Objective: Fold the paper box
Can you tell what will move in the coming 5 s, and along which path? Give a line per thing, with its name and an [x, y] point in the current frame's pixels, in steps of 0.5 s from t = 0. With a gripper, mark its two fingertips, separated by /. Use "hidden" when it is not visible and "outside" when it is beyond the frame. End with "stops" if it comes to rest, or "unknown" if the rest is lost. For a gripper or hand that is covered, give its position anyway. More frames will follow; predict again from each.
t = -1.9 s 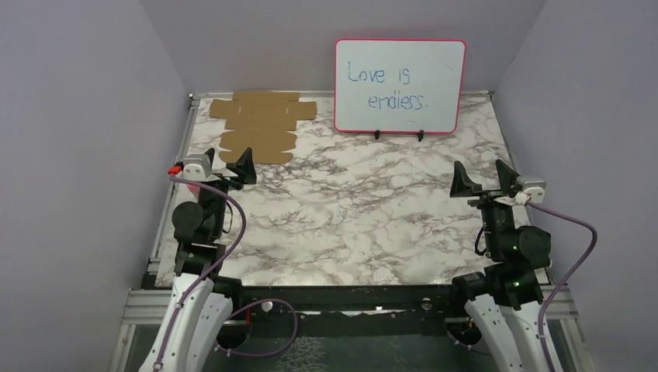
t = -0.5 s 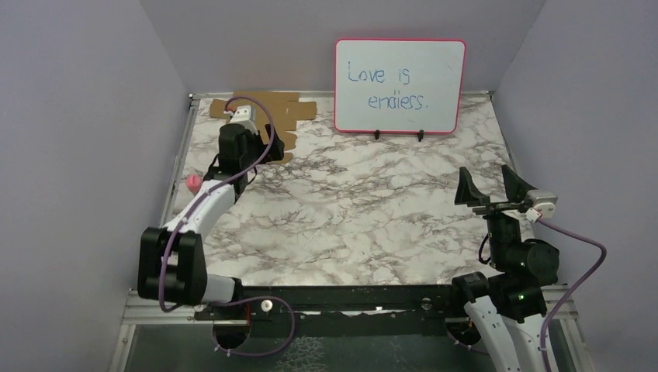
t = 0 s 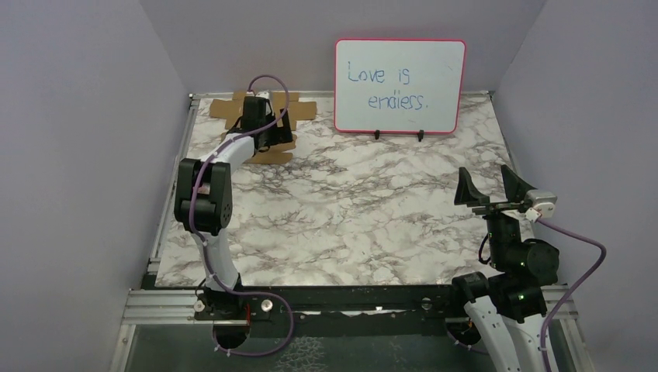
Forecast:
flat brown cardboard box blank: [261, 126] [261, 126] [269, 144] [284, 184] [288, 197] [288, 199] [291, 199] [314, 199] [327, 198] stops
robot's left gripper: [266, 140]/[291, 136] [270, 152]/[293, 148] [278, 171]/[301, 167] [296, 213]/[320, 210] [290, 210]/[314, 204] [245, 197]/[271, 188] [247, 202]/[273, 194] [275, 206]/[301, 202] [287, 210]/[314, 206] [255, 185]/[283, 179] [247, 185]/[274, 181]
robot's right gripper: [463, 166]/[502, 163] [463, 166]/[502, 163] [464, 167]/[503, 164] [465, 168]/[504, 164] [462, 169]/[501, 164] [461, 169]/[500, 164] [461, 169]/[499, 164] [460, 170]/[498, 164] [458, 169]/[495, 163] [431, 158]/[463, 154] [382, 168]/[404, 165]

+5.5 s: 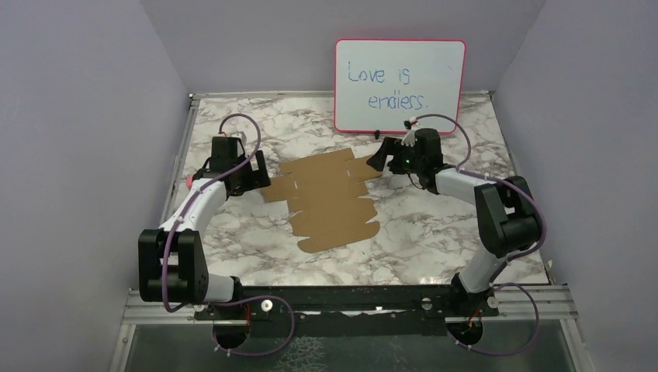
flat brown cardboard box blank: [328, 198] [329, 205] [331, 212] [332, 219] [338, 221] stops
robot's left gripper: [243, 187]/[270, 181] [245, 186]/[270, 179] [249, 185]/[274, 178] [252, 185]/[276, 179] [262, 188]/[283, 180] [280, 187]/[299, 176] [290, 186]/[307, 174] [293, 183]/[310, 172] [296, 182]/[313, 172] [304, 178]/[315, 174] [309, 178]/[318, 177]
robot's right gripper: [369, 161]/[387, 163] [374, 164]/[384, 167] [373, 168]/[376, 169] [384, 188]/[385, 188] [395, 194]/[400, 196] [393, 168]/[404, 170] [347, 173]/[356, 175] [342, 176]/[351, 178] stops

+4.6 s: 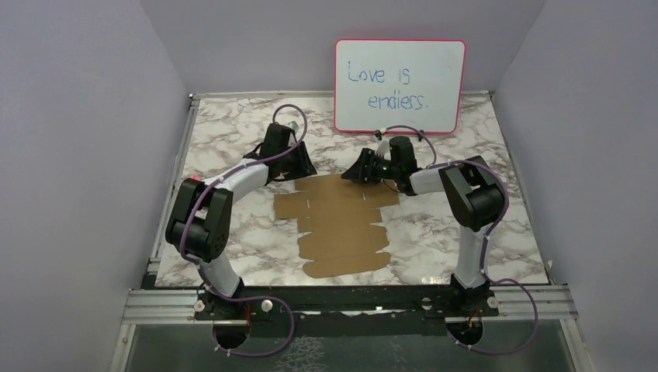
robot's left gripper: [307, 174]/[316, 172] [303, 179]/[314, 177] [295, 183]/[303, 179] [301, 183]/[302, 183] [308, 179]/[308, 179] [304, 177]/[313, 177] [286, 186]/[306, 183] [291, 218]/[308, 212] [294, 219]/[309, 214] [297, 219]/[303, 217] [306, 215]/[307, 214]
robot's right gripper: [342, 177]/[351, 179] [342, 177]/[350, 179] [342, 177]/[350, 179] [342, 177]/[350, 179] [342, 176]/[351, 178] [341, 176]/[351, 178] [342, 177]/[352, 179] [344, 193]/[353, 194] [342, 200]/[350, 202] stops

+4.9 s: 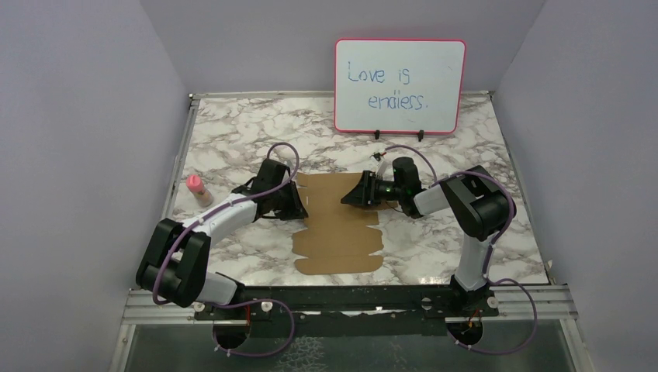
robot's left gripper: [305, 215]/[307, 215] [310, 215]/[311, 215] [295, 184]/[310, 183] [314, 173]/[331, 172] [321, 176]/[337, 175] stops
robot's right gripper: [342, 201]/[348, 202] [341, 201]/[348, 202] [342, 187]/[352, 187] [360, 168]/[375, 170] [361, 175]/[377, 178] [360, 175]/[373, 178] [358, 175]/[368, 178] [354, 172]/[362, 175] [362, 174]/[373, 177] [364, 177]/[369, 178] [360, 174]/[361, 174]

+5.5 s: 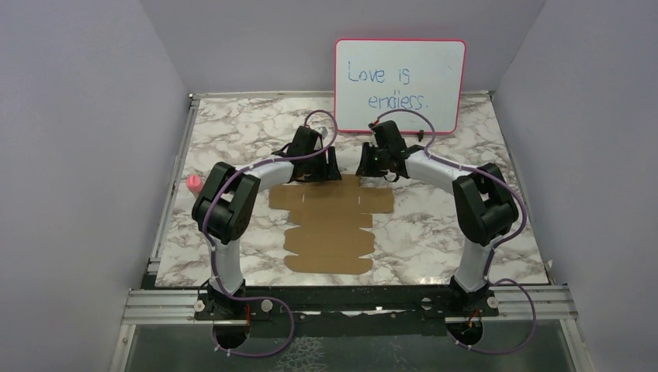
flat brown cardboard box blank: [330, 221] [330, 222] [330, 222] [329, 222] [330, 222] [331, 222] [328, 221] [328, 221] [341, 214] [351, 210] [353, 209]
robot's left gripper: [326, 179]/[341, 178] [320, 187]/[337, 186] [324, 209]/[342, 210] [327, 209]/[345, 210] [328, 209]/[346, 209] [329, 208]/[347, 208] [326, 207]/[344, 208] [325, 205]/[344, 206] [334, 201]/[351, 200] [346, 194]/[362, 191] [348, 193]/[363, 190]
robot's right gripper: [357, 174]/[360, 174] [369, 197]/[378, 197] [365, 217]/[375, 219] [362, 218]/[369, 219] [356, 214]/[363, 216] [348, 210]/[357, 210] [388, 193]/[399, 195] [386, 202]/[391, 204] [386, 181]/[386, 181] [380, 169]/[380, 169] [375, 172]/[376, 172]

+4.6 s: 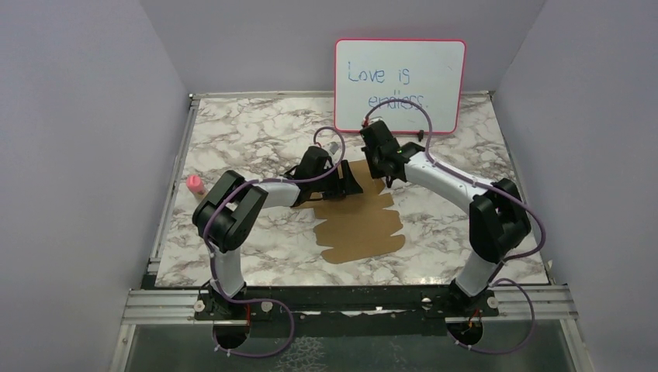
robot's left gripper: [347, 194]/[362, 191] [348, 193]/[363, 189] [346, 193]/[362, 189] [294, 182]/[314, 175] [280, 203]/[297, 194] [293, 199]/[298, 197] [303, 189]/[303, 189] [311, 185]/[312, 185] [300, 183]/[304, 184] stops
robot's right gripper: [378, 170]/[378, 170] [373, 173]/[373, 173] [372, 176]/[377, 174] [355, 174]/[370, 167] [341, 194]/[358, 185] [336, 199]/[353, 192] [334, 198]/[350, 191] [332, 195]/[349, 191] [333, 197]/[351, 193] [334, 197]/[351, 193] [336, 200]/[356, 195]

